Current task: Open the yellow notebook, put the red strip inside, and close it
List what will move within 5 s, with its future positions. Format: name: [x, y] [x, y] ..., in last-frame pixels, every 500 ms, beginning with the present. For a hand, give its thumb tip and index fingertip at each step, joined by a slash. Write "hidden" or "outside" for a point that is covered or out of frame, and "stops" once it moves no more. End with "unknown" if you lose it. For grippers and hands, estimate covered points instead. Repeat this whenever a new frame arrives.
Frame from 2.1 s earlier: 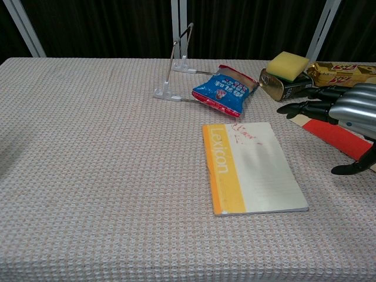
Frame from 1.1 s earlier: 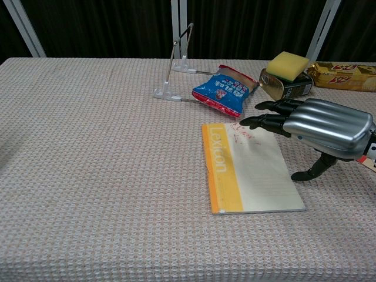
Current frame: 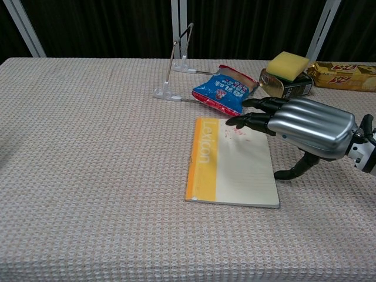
yellow and white notebook: [232, 161] [215, 154] [207, 154] [230, 163] [229, 160] [210, 155] [205, 156] [199, 159] [200, 162] stops
right robot hand: [274, 176]/[226, 123] [253, 163]/[217, 127] [233, 155]/[225, 146] [251, 143]/[239, 136] [227, 123]/[193, 99] [179, 108]/[109, 51] [199, 108]/[158, 71] [194, 133]/[182, 137] [237, 112]/[220, 98] [355, 138]/[303, 98] [369, 143]/[319, 99]

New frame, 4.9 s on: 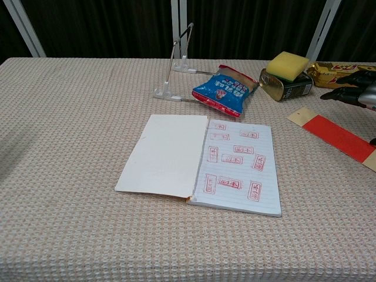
red strip with tan ends: [337, 139] [333, 141] [304, 143] [298, 143] [298, 143] [299, 141] [291, 136] [265, 141] [236, 158] [223, 167] [220, 167]
right robot hand: [370, 143]/[321, 98] [364, 146]/[313, 103] [326, 155]/[274, 109] [324, 154]/[270, 117] [316, 150]/[270, 125] [315, 147]/[277, 128] [304, 141]/[272, 125] [278, 145]/[248, 127] [255, 161]/[217, 140] [243, 166]/[197, 136] [238, 172]/[182, 133]

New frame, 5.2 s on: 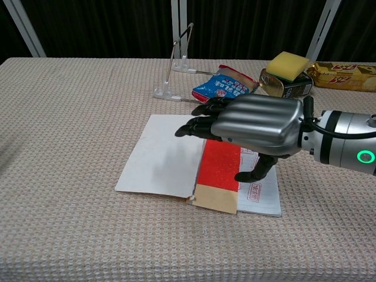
yellow and white notebook: [200, 162] [200, 162] [200, 162] [200, 162] [200, 162] [199, 161] [198, 160] [198, 160] [198, 158] [199, 148] [214, 145]
red strip with tan ends: [219, 167] [219, 167] [219, 164] [219, 164] [218, 164] [216, 164] [214, 163] [214, 163] [213, 162] [211, 156] [211, 156]
right robot hand: [235, 177]/[176, 135] [210, 219]/[136, 169] [203, 212]/[132, 164] [241, 184]/[178, 133] [240, 176]/[181, 128] [223, 169]/[176, 142] [207, 161]/[173, 159] [153, 181]/[149, 190] [153, 188]/[146, 193] [147, 159]/[137, 162] [159, 135]/[147, 139]

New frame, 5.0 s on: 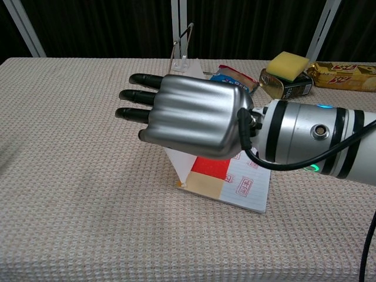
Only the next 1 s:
yellow and white notebook: [214, 145] [228, 150] [229, 156]
right robot hand: [159, 135]/[147, 139] [205, 136]/[197, 144] [236, 160]/[215, 175]

